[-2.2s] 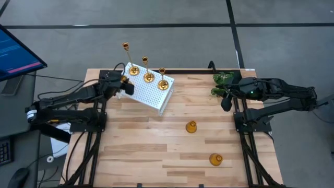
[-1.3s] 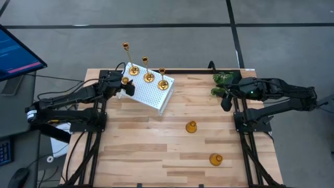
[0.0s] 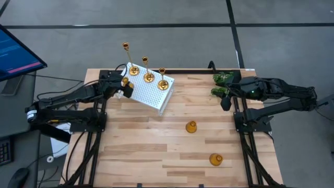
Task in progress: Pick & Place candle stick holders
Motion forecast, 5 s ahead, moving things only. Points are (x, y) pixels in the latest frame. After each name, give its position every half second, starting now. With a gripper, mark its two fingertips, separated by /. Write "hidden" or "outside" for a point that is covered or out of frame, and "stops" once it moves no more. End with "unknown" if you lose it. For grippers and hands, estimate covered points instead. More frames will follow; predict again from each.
robot's left gripper: (121, 75)/(130, 80) (119, 73)/(128, 78) (119, 73)/(128, 78) (118, 72)/(128, 78) (117, 68)/(127, 74) (117, 64)/(127, 70) (114, 57)/(125, 63) (121, 61)/(125, 67) (127, 108)/(127, 108) (130, 134)/(130, 134) (129, 139)/(129, 139)
robot's right gripper: (212, 91)/(215, 85) (212, 91)/(215, 85) (212, 91)/(215, 85) (212, 91)/(215, 85) (212, 92)/(215, 85) (212, 92)/(216, 84) (210, 94)/(215, 86) (199, 109)/(201, 101) (197, 118)/(198, 109) (201, 127)/(201, 119) (195, 127)/(196, 119)

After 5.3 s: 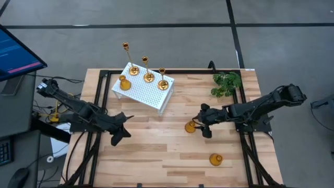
robot's left gripper: (130, 137)/(130, 137) (131, 139)/(131, 140) (126, 131)/(126, 131) (125, 129)/(125, 129) (125, 129)/(125, 129) (121, 124)/(121, 124) (124, 124)/(124, 124) (130, 129)/(130, 129) stops
robot's right gripper: (194, 128)/(193, 119) (191, 129)/(191, 121) (189, 129)/(189, 121) (188, 129)/(188, 121) (188, 128)/(188, 120) (189, 128)/(188, 122) (188, 128)/(188, 122) (188, 126)/(188, 121) stops

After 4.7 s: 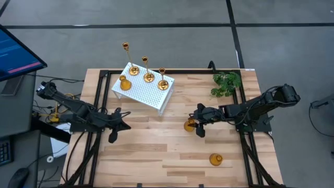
amber glass holder: (189, 125) (188, 123) (183, 113) (177, 104) (166, 95) (147, 94) (143, 94) (147, 96) stops
robot's right gripper: (188, 125)/(188, 120) (186, 123)/(187, 118) (182, 120)/(183, 114) (178, 112)/(179, 106) (165, 97)/(166, 91) (142, 92)/(143, 87) (140, 93)/(141, 88) (142, 96)/(143, 90) (143, 96)/(145, 87) (146, 93)/(148, 84) (152, 96)/(153, 87)

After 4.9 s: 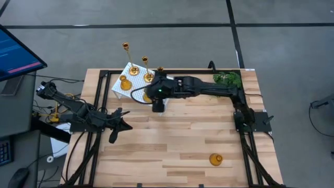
amber glass holder: (148, 95) (148, 95) (148, 95) (148, 95) (148, 95) (147, 93) (142, 85) stops
robot's right gripper: (148, 96)/(149, 86) (154, 101)/(154, 101) (154, 100)/(154, 100) (152, 98)/(152, 98) (151, 91)/(151, 91) (150, 99)/(150, 99) (153, 100)/(153, 100) (158, 94)/(158, 94) (163, 89)/(163, 89) (160, 93)/(160, 93) (153, 98)/(153, 98)

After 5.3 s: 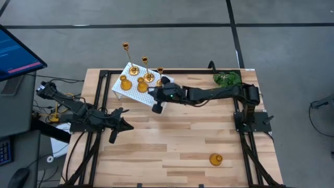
robot's left gripper: (134, 128)/(134, 128) (134, 128)/(134, 128) (136, 127)/(136, 127) (141, 116)/(141, 116) (145, 100)/(145, 100) (142, 88)/(143, 89) (140, 81)/(146, 87) (133, 73)/(143, 78) (130, 74)/(139, 78) (139, 78)/(148, 83) (140, 73)/(148, 78)
robot's right gripper: (148, 94)/(148, 94) (181, 81)/(181, 81) (215, 78)/(215, 78) (228, 84)/(228, 84) (241, 81)/(241, 81) (249, 81)/(249, 81) (248, 80)/(248, 80) (248, 80)/(248, 80) (246, 83)/(246, 83) stops

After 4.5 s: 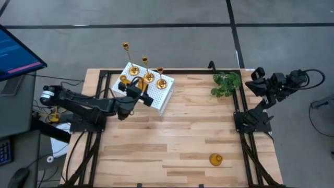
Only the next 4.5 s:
robot's left gripper: (139, 78)/(148, 83) (140, 73)/(148, 78) (139, 76)/(148, 80) (139, 77)/(148, 81) (142, 79)/(148, 82) (144, 81)/(148, 83) (141, 84)/(145, 86) (141, 85)/(146, 87) (140, 85)/(146, 88) (137, 84)/(143, 88)

